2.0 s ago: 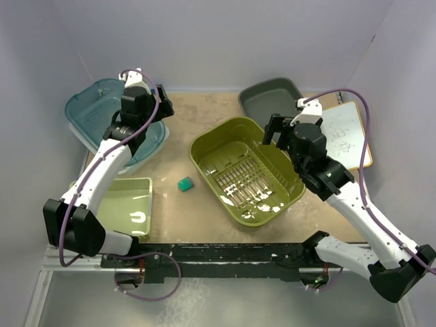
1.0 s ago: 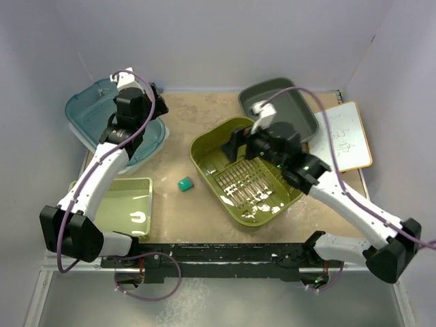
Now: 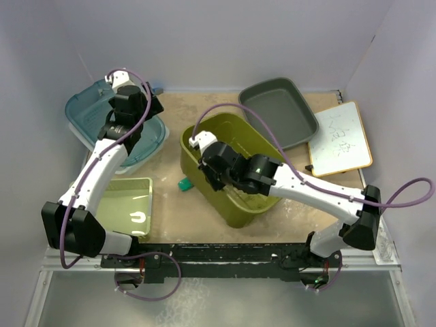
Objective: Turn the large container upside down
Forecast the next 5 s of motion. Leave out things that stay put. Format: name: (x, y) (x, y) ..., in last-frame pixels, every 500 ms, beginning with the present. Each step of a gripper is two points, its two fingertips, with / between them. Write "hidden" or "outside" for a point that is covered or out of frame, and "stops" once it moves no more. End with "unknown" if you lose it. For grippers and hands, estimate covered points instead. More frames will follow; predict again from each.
large olive green basket: (233, 170) (215, 158) (200, 159) (207, 159) (219, 156) (218, 155) (212, 158) (217, 164) (219, 167) (220, 166) (225, 157)
small green block: (185, 184) (185, 184) hidden (181, 185) (181, 185) (181, 185) hidden (166, 190) stops
robot's left gripper: (136, 110)/(156, 100) (126, 97)/(148, 87) (121, 93)/(142, 81) (130, 94)/(151, 84) (152, 103)/(171, 96) (158, 110)/(176, 104) (161, 131)/(179, 124) (172, 132)/(189, 127) (187, 136)/(206, 137) (181, 163)/(200, 167) (188, 168)/(206, 168)
robot's right gripper: (208, 178)/(208, 177) (206, 154)/(207, 154) (196, 139)/(197, 139) (213, 135)/(214, 135) (236, 135)/(236, 135) (244, 130)/(244, 131) (245, 147)/(247, 150) (247, 134)/(256, 142) (264, 133)/(281, 136) (272, 177)/(290, 177) (253, 197)/(267, 199)

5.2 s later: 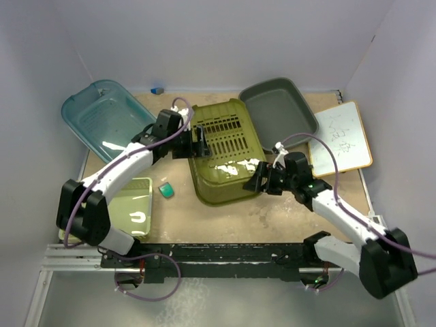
large olive green basket: (227, 153) (219, 128) (215, 115) (215, 114) (210, 113) (203, 111) stops
dark gray tub: (278, 114) (279, 114) (279, 114) (279, 114) (279, 114) (279, 114) (279, 115) (279, 116) (273, 115) (258, 113) (251, 114)
robot's left gripper: (193, 155)/(211, 154) (191, 125)/(210, 124) (195, 124)/(214, 123) (196, 128)/(216, 127) (193, 129)/(213, 129) (192, 128)/(212, 128) stops
robot's right gripper: (244, 186)/(259, 188) (227, 148)/(242, 151) (220, 143)/(235, 144) (246, 127)/(259, 134) (220, 130)/(233, 133) (250, 120)/(269, 120) (250, 129)/(261, 127) (254, 127)/(255, 127) (253, 110)/(254, 110) (253, 108)/(253, 108) (260, 109)/(260, 109)

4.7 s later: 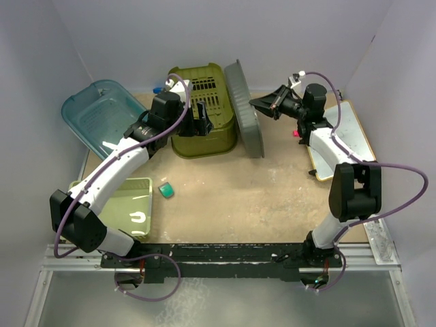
dark gray tub: (245, 110) (256, 117) (264, 121) (268, 125) (268, 132) (268, 132) (268, 130) (269, 123) (270, 116) (271, 115) (275, 114)
robot's left gripper: (192, 126)/(212, 126) (193, 126)/(213, 126) (193, 126)/(213, 126) (194, 126)/(214, 127) (195, 126)/(215, 126) (196, 127)/(215, 128) (196, 128)/(216, 129) (183, 126)/(204, 125) (160, 108)/(180, 102) (179, 113)/(198, 109) (126, 91)/(148, 83)
robot's right gripper: (251, 102)/(251, 103) (273, 109)/(273, 110) (288, 121)/(288, 128) (292, 118)/(300, 132) (283, 118)/(295, 130) (282, 144)/(299, 152) (264, 163)/(280, 170) (262, 134)/(278, 141) (271, 139)/(289, 145) (275, 147)/(293, 153) (274, 148)/(292, 154)

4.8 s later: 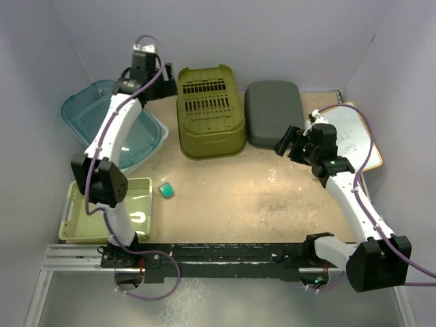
translucent teal tub: (112, 125) (112, 125) (108, 119) (100, 106) (125, 98) (186, 108) (230, 139) (259, 168) (278, 191) (269, 197) (269, 199)
robot's left gripper: (154, 95)/(175, 91) (124, 107)/(141, 99) (136, 107)/(139, 105) (125, 88)/(127, 87) (153, 77)/(155, 77) (185, 103)/(186, 103) (215, 134)/(214, 134) (265, 164)/(265, 163) (270, 176)/(270, 174) (247, 180)/(246, 174) (237, 188)/(244, 181)
robot's right gripper: (275, 147)/(293, 153) (274, 148)/(292, 154) (274, 149)/(292, 155) (273, 150)/(291, 156) (275, 148)/(294, 154) (295, 128)/(316, 135) (310, 139)/(333, 147) (333, 143)/(359, 152) (327, 147)/(352, 156) (323, 149)/(348, 158) (310, 159)/(333, 167)

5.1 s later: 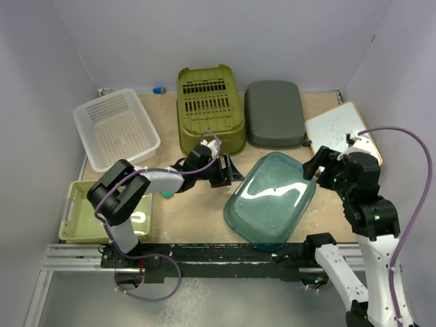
translucent teal tub: (270, 200) (270, 200) (270, 195) (279, 189) (283, 191) (282, 194) (283, 195) (286, 195) stops
white perforated basket: (117, 131) (117, 131) (117, 131) (117, 131) (117, 131) (117, 131) (117, 131) (117, 131) (118, 131) (123, 130) (125, 127)
robot's left gripper: (231, 183)/(243, 179) (219, 191)/(234, 193) (221, 192)/(237, 196) (232, 197)/(247, 202) (237, 194)/(252, 200) (231, 174)/(247, 181) (150, 128)/(168, 123) (131, 138)/(147, 130) (128, 126)/(143, 118) (146, 122)/(150, 120) (142, 112)/(156, 106)
robot's right gripper: (304, 164)/(327, 171) (287, 201)/(305, 215) (278, 192)/(296, 205) (287, 175)/(306, 186) (294, 165)/(317, 177) (290, 162)/(313, 171) (230, 176)/(250, 173) (237, 179)/(259, 178) (238, 168)/(259, 166) (241, 174)/(263, 172) (241, 175)/(263, 173)

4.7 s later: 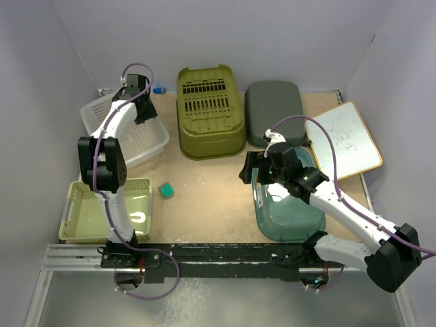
white perforated basket: (125, 129) (125, 125) (125, 120) (150, 112) (150, 110) (138, 113) (139, 124) (143, 132) stops
small pale green basket: (108, 210) (108, 210) (108, 210) (108, 210) (108, 210) (108, 210) (108, 210) (108, 210) (108, 210) (105, 208) (105, 191)
robot's left gripper: (145, 121)/(153, 117) (147, 112)/(160, 107) (154, 115)/(157, 114) (156, 91)/(158, 90) (147, 93)/(148, 91) (118, 103)/(122, 97) (104, 125)/(115, 114) (110, 125)/(126, 117) (109, 177)/(123, 165) (122, 186)/(127, 179) (117, 172)/(118, 171)

